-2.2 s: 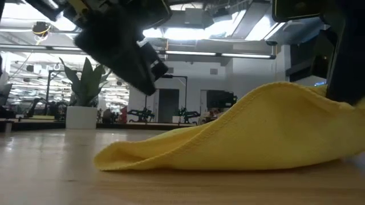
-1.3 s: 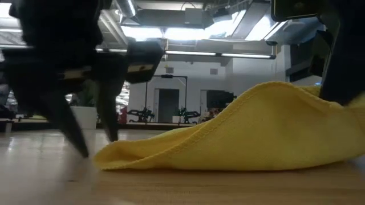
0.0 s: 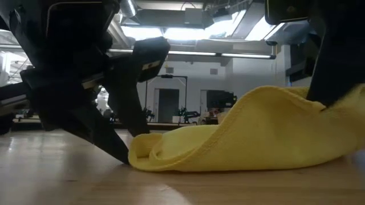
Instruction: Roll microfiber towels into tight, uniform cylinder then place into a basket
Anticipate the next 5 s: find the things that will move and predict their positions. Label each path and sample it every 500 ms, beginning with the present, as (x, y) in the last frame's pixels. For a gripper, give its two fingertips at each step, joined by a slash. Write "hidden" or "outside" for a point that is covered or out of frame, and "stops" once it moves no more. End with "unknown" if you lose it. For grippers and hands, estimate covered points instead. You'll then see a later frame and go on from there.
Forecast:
yellow microfiber towel: (271, 134) (272, 127) (273, 119) (275, 119) (281, 128) (287, 138) (289, 141) (290, 143) stops
robot's left gripper: (147, 154)/(132, 164) (130, 154)/(130, 154) (153, 83)/(153, 83) (176, 86)/(176, 86) (185, 99)/(185, 99) (202, 119)/(202, 119) (208, 130)/(208, 130) (211, 129)/(212, 127) (214, 98)/(215, 96) (205, 100)/(196, 100) (214, 120)/(207, 122)
robot's right gripper: (313, 105)/(313, 106) (320, 106)/(320, 106) (313, 83)/(313, 84) (326, 105)/(326, 106) (355, 118)/(356, 119) (358, 123)/(358, 124) outside outside outside (340, 90)/(323, 101) (360, 161)/(335, 152)

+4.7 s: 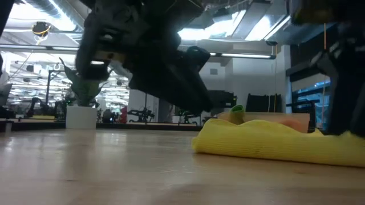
yellow microfiber towel: (291, 145) (291, 145) (292, 144) (292, 143) (286, 140) (278, 128) (281, 120) (274, 109) (285, 114) (288, 126) (295, 125)
robot's left gripper: (209, 109)/(200, 111) (218, 127)/(212, 130) (218, 141)/(211, 146) (218, 161)/(215, 165) (195, 142)/(195, 143) (182, 104)/(182, 104) (183, 100)/(183, 100) (163, 87)/(163, 87) (176, 98)/(176, 98) (196, 108)/(196, 108) (213, 102)/(213, 102)
robot's right gripper: (355, 130)/(330, 129) (357, 169)/(333, 158) (353, 169)/(330, 158) (349, 168)/(330, 158) (335, 148)/(334, 148) (327, 118)/(327, 118) (297, 90)/(297, 91) (307, 77)/(307, 78) (281, 76)/(281, 77) (315, 103)/(316, 103) (339, 106)/(340, 107)

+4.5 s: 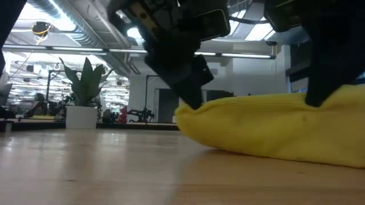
yellow microfiber towel: (288, 126) (295, 125) (301, 124) (302, 122) (289, 107) (287, 107) (305, 113) (324, 122) (333, 117) (334, 119) (336, 123)
robot's left gripper: (196, 108)/(196, 108) (213, 102)/(213, 102) (207, 104)/(207, 104) (231, 92)/(231, 92) (171, 82)/(171, 82) (177, 84)/(177, 84) (216, 65)/(216, 65) (264, 83)/(264, 83) (282, 85)/(282, 85) (293, 56)/(293, 56) (292, 62)/(292, 62)
robot's right gripper: (315, 103)/(316, 103) (339, 106)/(340, 107) (308, 84)/(308, 86) (362, 102)/(362, 102) (354, 56)/(354, 57) (318, 50)/(318, 50) outside outside outside outside outside

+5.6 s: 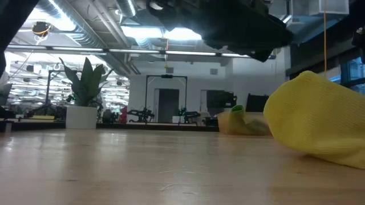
yellow microfiber towel: (336, 124) (336, 124) (336, 126) (338, 140) (335, 143) (332, 139) (326, 131) (326, 118) (325, 120) (321, 133) (321, 133)
robot's left gripper: (284, 34)/(284, 34) (295, 80)/(295, 80) (313, 78)/(312, 78) (316, 124)/(316, 124) (290, 151)/(290, 151) (284, 172)/(284, 172) (272, 128)/(272, 128) (272, 102)/(272, 102) (285, 93)/(285, 93) (277, 104)/(277, 104) (255, 96)/(255, 96)
robot's right gripper: outside outside outside outside outside outside outside outside (364, 78)/(364, 82) (364, 77)/outside outside

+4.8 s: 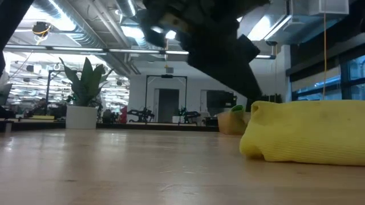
robot's left gripper: (256, 95)/(256, 95) (256, 95)/(256, 96) (256, 92)/(255, 92) (269, 81)/(269, 81) (273, 83)/(274, 81) (281, 89)/(278, 89) (279, 100)/(276, 100) (288, 93)/(286, 93) (290, 139)/(288, 143) (291, 158)/(289, 164) (285, 171)/(285, 171)

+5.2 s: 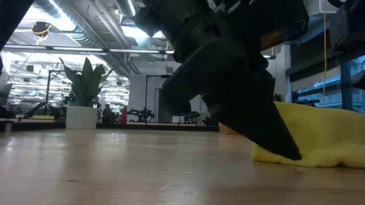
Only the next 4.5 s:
yellow microfiber towel: (324, 137) (320, 136) (314, 131) (307, 123) (303, 117) (298, 118) (292, 118) (286, 123) (282, 124) (266, 120)
robot's left gripper: (284, 171)/(284, 171) (278, 164)/(278, 164) (267, 149)/(267, 149) (246, 108)/(246, 108) (232, 92)/(232, 92) (229, 89)/(229, 89) (224, 99)/(224, 99) (218, 98)/(218, 98) (210, 122)/(210, 122) (210, 122)/(210, 122)
robot's right gripper: outside outside outside outside outside (350, 94)/(350, 94) (315, 78)/(315, 78) (311, 105)/(311, 105) (293, 101)/(293, 101) (277, 94)/(277, 94)

